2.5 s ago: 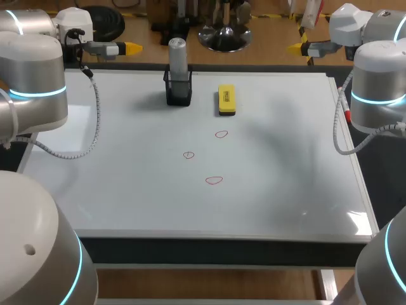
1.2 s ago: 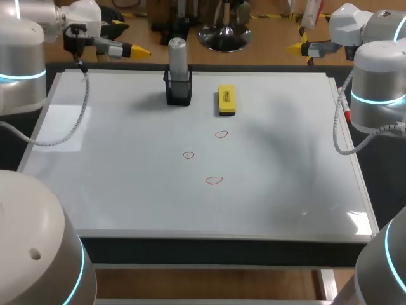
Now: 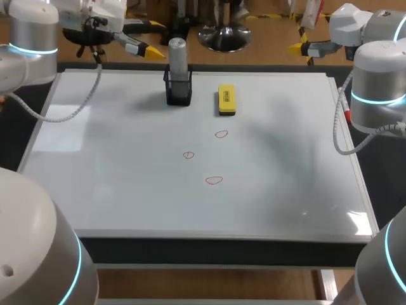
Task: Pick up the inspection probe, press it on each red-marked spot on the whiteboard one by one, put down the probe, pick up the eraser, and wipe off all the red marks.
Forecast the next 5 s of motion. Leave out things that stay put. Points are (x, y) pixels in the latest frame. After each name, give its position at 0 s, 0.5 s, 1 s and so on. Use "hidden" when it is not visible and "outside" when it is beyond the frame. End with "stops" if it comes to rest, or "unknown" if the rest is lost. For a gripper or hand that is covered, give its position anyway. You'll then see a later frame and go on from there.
silver inspection probe: (179, 69) (179, 69) (179, 69) (179, 69) (179, 68) (181, 63) (180, 53) (176, 42) (165, 32) (144, 39) (122, 50)
robot's left gripper: (165, 41) (176, 46) (186, 52) (189, 56) (189, 56) (189, 53) (189, 41) (185, 29) (174, 18) (151, 21) (128, 34)

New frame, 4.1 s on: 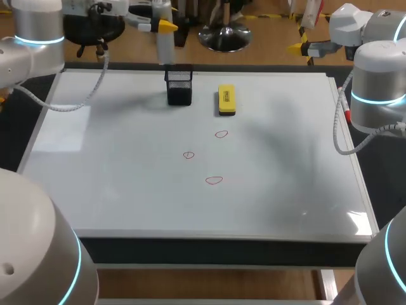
silver inspection probe: (164, 30) (141, 41) (119, 51) (108, 62) (104, 69) stops
robot's left gripper: (172, 17) (148, 22) (125, 36) (112, 51) (110, 54) stops
robot's right gripper: (307, 34) (307, 34) (307, 34) (307, 34) (307, 34) (301, 39) (284, 49) (269, 48) (260, 50) (260, 48) (253, 56)

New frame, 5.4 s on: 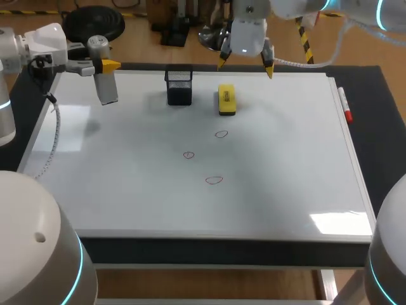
yellow whiteboard eraser: (227, 100) (227, 100) (227, 100) (227, 100) (230, 97) (251, 92) (281, 91) (307, 105) (311, 109) stops
robot's right gripper: (245, 73) (234, 86) (230, 94) (229, 97) (229, 98) (248, 86) (283, 88) (307, 104) (311, 107) stops

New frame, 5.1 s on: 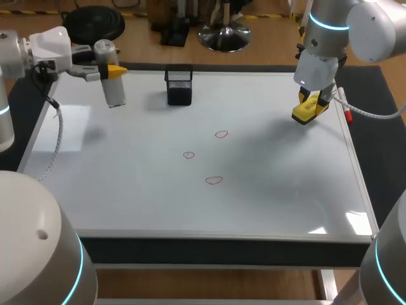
silver inspection probe: (110, 73) (140, 91) (166, 107) (179, 122) (184, 129) (186, 129) (187, 130) (187, 130) (185, 129) (175, 123) (149, 119)
robot's left gripper: (118, 59) (150, 78) (177, 95) (190, 110) (195, 119) (197, 120) (197, 120) (197, 120) (197, 119) (186, 110) (158, 105)

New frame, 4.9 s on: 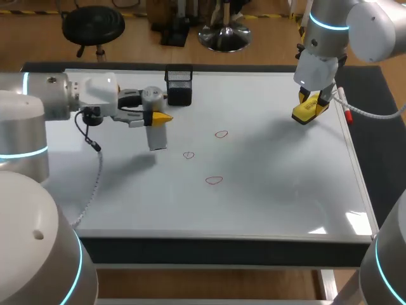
silver inspection probe: (155, 118) (128, 122) (109, 132) (99, 141) (97, 144) (96, 147) stops
yellow whiteboard eraser: (311, 109) (311, 109) (311, 109) (310, 108) (308, 107) (306, 105) (270, 119) (235, 132) (205, 140) (185, 144) (179, 147)
robot's left gripper: (164, 105) (135, 107) (116, 116) (103, 126) (102, 130) stops
robot's right gripper: (311, 107) (311, 107) (311, 107) (311, 107) (311, 107) (307, 105) (273, 118) (232, 132) (204, 140) (183, 143) (173, 145)

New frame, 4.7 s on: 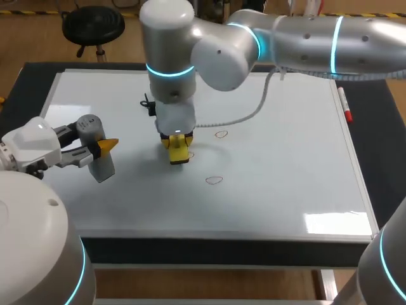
silver inspection probe: (96, 147) (96, 147) (96, 147) (96, 147) (96, 147) (96, 147) (96, 147) (96, 147) (98, 147) (99, 146) (118, 133)
yellow whiteboard eraser: (178, 146) (181, 148) (183, 151) (193, 150) (203, 147) (229, 140) (269, 131) (309, 122) (313, 124) (317, 125) (319, 126)
robot's left gripper: (102, 130) (101, 130) (101, 130) (101, 130) (101, 130) (101, 130) (101, 130) (101, 130) (101, 130) (101, 130) (122, 118)
robot's right gripper: (177, 144) (174, 146) (182, 150) (193, 151) (205, 148) (218, 127) (269, 112) (309, 121) (319, 125) stops

